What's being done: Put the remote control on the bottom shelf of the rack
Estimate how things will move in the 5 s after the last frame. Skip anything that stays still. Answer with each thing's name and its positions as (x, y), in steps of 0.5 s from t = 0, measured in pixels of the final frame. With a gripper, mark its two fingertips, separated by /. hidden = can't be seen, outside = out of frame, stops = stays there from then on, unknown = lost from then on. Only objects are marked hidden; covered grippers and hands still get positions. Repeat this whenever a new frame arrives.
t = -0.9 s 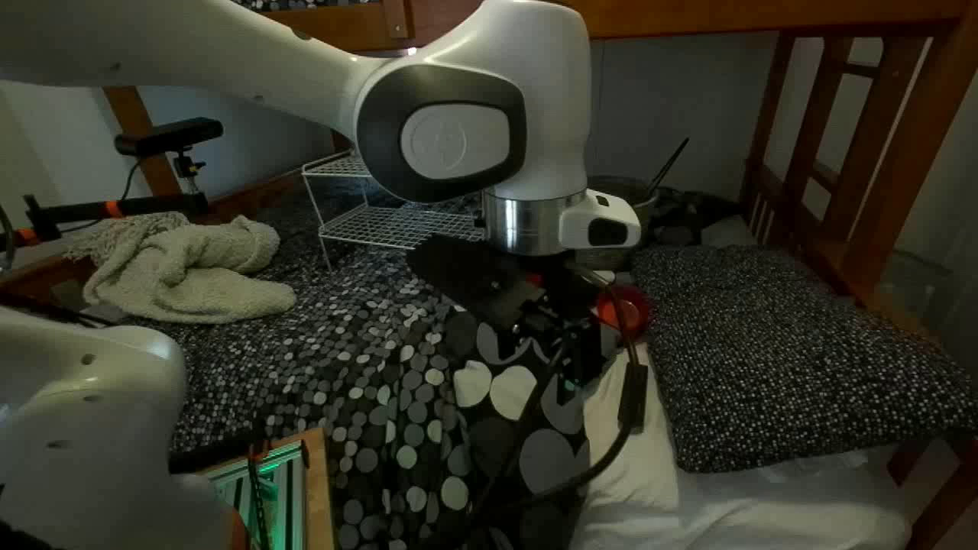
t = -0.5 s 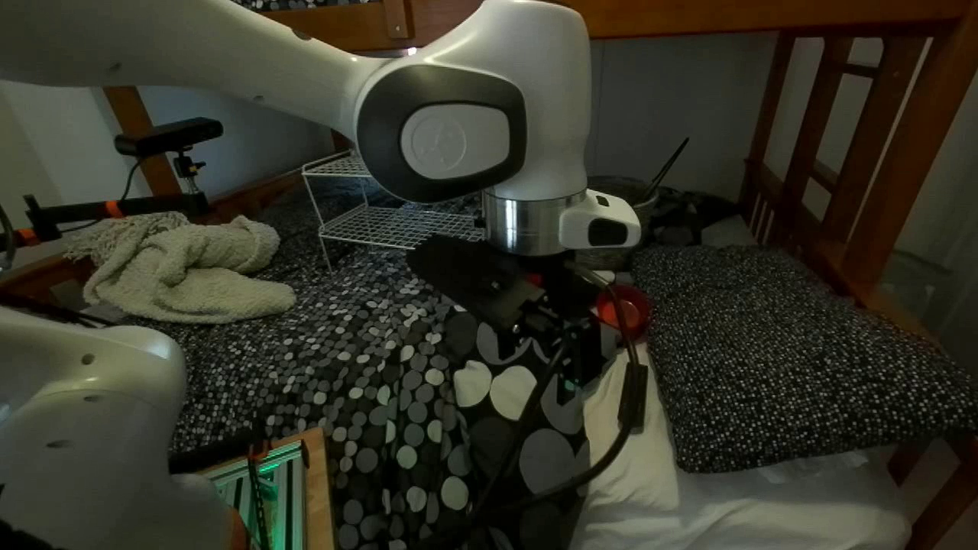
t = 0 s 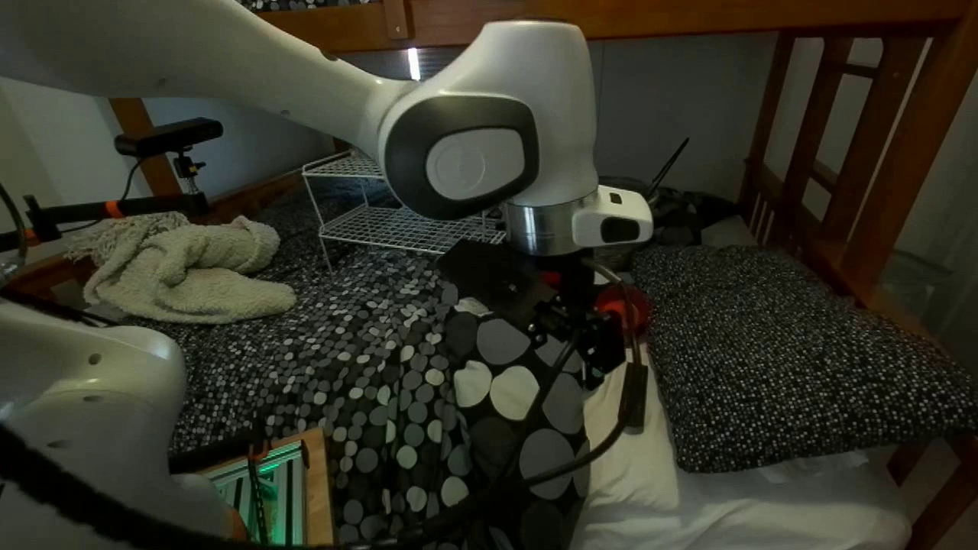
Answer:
black remote control: (633, 396) (633, 396) (633, 396) (633, 396) (633, 396) (633, 396) (632, 393) (630, 372) (606, 321) (523, 251) (452, 248)
gripper: (595, 385)/(543, 349) (634, 372)/(580, 358) (669, 375)/(613, 365) (664, 397)/(610, 382) (647, 404)/(599, 394) (655, 416)/(611, 407) (645, 421)/(621, 416) (639, 386)/(616, 383) (638, 350)/(611, 352) (550, 257)/(526, 263) (442, 255)/(421, 257)

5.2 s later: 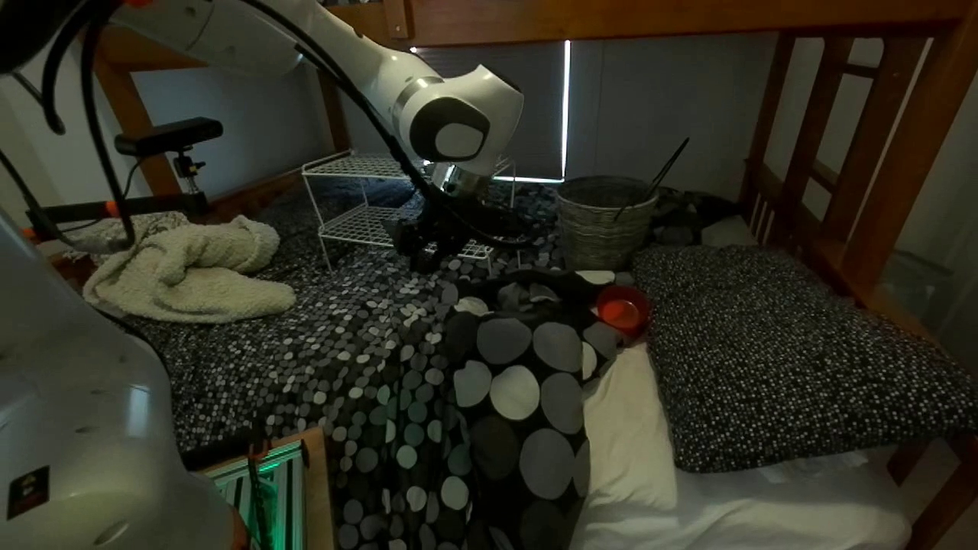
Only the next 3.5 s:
black remote control: (426, 260) (426, 261) (416, 249) (426, 241) (443, 238) (451, 233) (449, 227) (447, 221)
gripper: (431, 271)/(410, 272) (432, 273)/(410, 273) (419, 259)/(398, 262) (431, 259)/(411, 263) (456, 257)/(438, 260) (453, 245)/(437, 247) (465, 241)/(450, 243) (466, 231)/(437, 235)

